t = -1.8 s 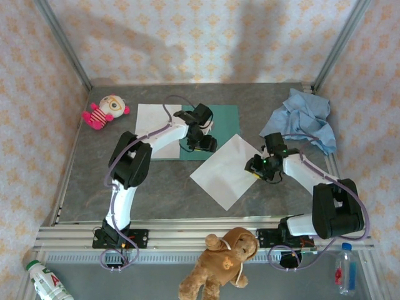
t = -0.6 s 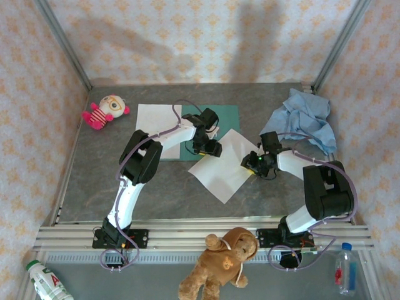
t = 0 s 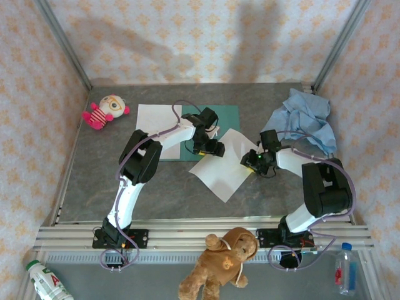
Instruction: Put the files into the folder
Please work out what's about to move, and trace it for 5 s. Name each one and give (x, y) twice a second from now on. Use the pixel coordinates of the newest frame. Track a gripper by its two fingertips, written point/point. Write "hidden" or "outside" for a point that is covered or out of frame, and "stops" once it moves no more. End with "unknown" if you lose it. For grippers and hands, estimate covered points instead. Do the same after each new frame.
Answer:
white paper sheet: (228, 165) (228, 163) (232, 163) (238, 164) (239, 162) (235, 160) (231, 158) (230, 156) (229, 156) stops
robot's right gripper: (243, 164)/(248, 167) (242, 161)/(247, 164) (242, 159)/(247, 162) (246, 150)/(253, 154) (253, 165)/(258, 169) (248, 162)/(252, 165) (243, 160)/(247, 163) (241, 159)/(245, 162) (239, 158)/(243, 162) (243, 148)/(250, 154) (249, 157)/(255, 163)

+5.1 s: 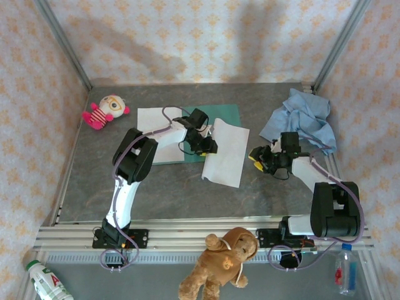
white paper sheet: (226, 153) (224, 148) (216, 135) (215, 131) (215, 128) (214, 128) (213, 132) (212, 133) (211, 131) (210, 123) (204, 115)
robot's left gripper: (211, 154)/(216, 153) (213, 149)/(217, 147) (213, 137)/(217, 134) (208, 129)/(212, 125) (204, 126)/(208, 122) (199, 129)/(202, 126) (195, 133)/(198, 130) (194, 132)/(198, 129) (191, 132)/(199, 127) (162, 136)/(181, 130) (153, 158)/(172, 152)
robot's right gripper: (250, 156)/(255, 163) (249, 153)/(252, 161) (248, 145)/(250, 155) (238, 132)/(238, 142) (226, 125)/(225, 133) (228, 121)/(224, 127) (230, 122)/(225, 127) (228, 125)/(225, 128) (225, 128)/(225, 128) (222, 118)/(222, 118) (205, 106)/(205, 106)

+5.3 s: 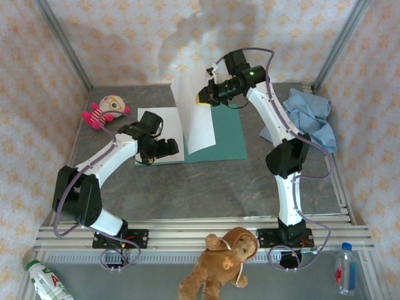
white paper sheet: (196, 111) (206, 119) (216, 125) (218, 125) (216, 114) (215, 106) (215, 113) (215, 120) (215, 124) (217, 127) (218, 128)
robot's right gripper: (197, 103)/(197, 103) (215, 114)/(216, 114) (227, 115)/(227, 115) (226, 118)/(227, 118) (227, 109)/(227, 109) (208, 101)/(208, 101) (213, 107)/(213, 107) (222, 113)/(223, 113) (224, 115)/(224, 115) (227, 121)/(228, 121) (228, 122)/(228, 122)

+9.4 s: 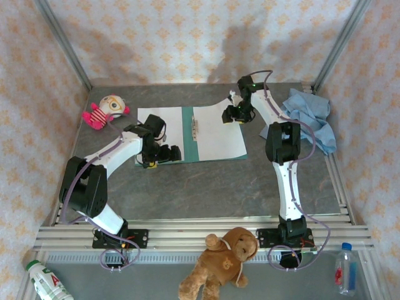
robot's left gripper: (157, 165)/(177, 160) (156, 166)/(177, 161) (156, 166)/(177, 162) (157, 167)/(177, 163) (157, 168)/(177, 164) (158, 169)/(178, 165) (158, 169)/(178, 165) (157, 169)/(178, 165) (157, 169)/(178, 165) (158, 167)/(179, 163) (169, 135)/(188, 131)
robot's right gripper: (225, 123)/(234, 123) (225, 127)/(236, 128) (227, 123)/(238, 123) (234, 118)/(245, 119) (219, 123)/(228, 125) (218, 127)/(226, 129) (218, 128)/(226, 130) (218, 128)/(225, 129) (217, 126)/(225, 128) (217, 124)/(225, 126) (224, 114)/(232, 116)

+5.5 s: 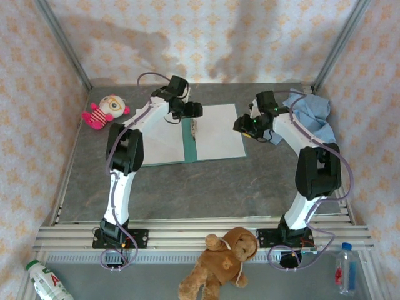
robot's left gripper: (185, 115)/(199, 113) (190, 110)/(202, 109) (189, 112)/(202, 110) (193, 115)/(204, 113) (194, 116)/(205, 115) (194, 116)/(205, 115) (196, 118)/(206, 116) (195, 118)/(205, 117) (186, 120)/(197, 118) (156, 133)/(170, 130) (143, 151)/(156, 148)
robot's right gripper: (235, 129)/(243, 133) (234, 130)/(242, 134) (234, 130)/(242, 134) (234, 131)/(242, 135) (234, 132)/(242, 136) (234, 133)/(242, 137) (234, 135)/(242, 139) (234, 136)/(241, 140) (225, 134)/(233, 138) (196, 125)/(203, 127) (188, 127)/(195, 127)

